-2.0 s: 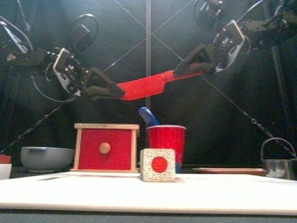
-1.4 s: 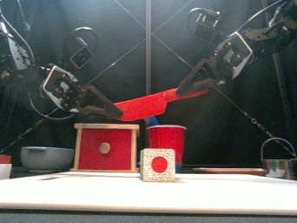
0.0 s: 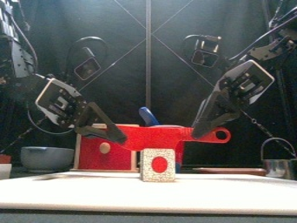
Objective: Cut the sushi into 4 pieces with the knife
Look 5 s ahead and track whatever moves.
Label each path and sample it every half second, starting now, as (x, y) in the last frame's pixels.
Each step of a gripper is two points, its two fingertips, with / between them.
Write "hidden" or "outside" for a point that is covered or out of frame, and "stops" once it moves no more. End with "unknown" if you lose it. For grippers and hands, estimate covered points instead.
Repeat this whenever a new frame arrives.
red plastic knife: (166, 137) (166, 137) (166, 138) (165, 137) (165, 132) (164, 127) (164, 132) (164, 139) (165, 150) (167, 162) (164, 154)
robot's left gripper: (117, 126)/(115, 124) (116, 131)/(114, 130) (115, 133)/(113, 132) (114, 131)/(112, 129) (115, 121)/(112, 119) (113, 117)/(110, 114) (114, 126)/(111, 124) (114, 130)/(111, 128) (114, 141)/(111, 139) (114, 161)/(112, 161) (121, 142)/(119, 141)
robot's right gripper: (194, 122)/(194, 122) (194, 122)/(194, 122) (195, 122)/(195, 122) (194, 118)/(193, 119) (194, 116)/(193, 116) (192, 109)/(191, 110) (192, 114)/(191, 114) (193, 118)/(192, 119) (195, 134)/(194, 134) (193, 143)/(193, 143) (190, 130)/(190, 131)

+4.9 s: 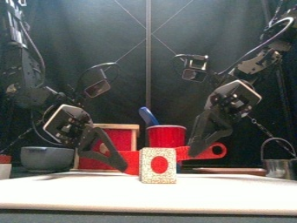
red plastic knife: (164, 159) (167, 131) (168, 133) (169, 135) (168, 142) (169, 153) (170, 157) (168, 145) (168, 134) (169, 131) (171, 138)
robot's left gripper: (119, 148)/(117, 148) (119, 120)/(116, 118) (116, 125)/(113, 123) (115, 125)/(112, 123) (112, 128)/(108, 126) (109, 162)/(105, 162) (112, 165)/(109, 166) (117, 150)/(115, 150) (114, 123)/(110, 121) (111, 119)/(106, 117) (108, 127)/(102, 125)
robot's right gripper: (190, 136)/(190, 137) (195, 109)/(194, 110) (198, 118)/(197, 119) (199, 118)/(198, 119) (200, 119)/(199, 120) (203, 144)/(202, 144) (197, 144)/(196, 145) (194, 132)/(193, 132) (200, 114)/(199, 114) (204, 110)/(202, 111) (205, 115)/(204, 116)

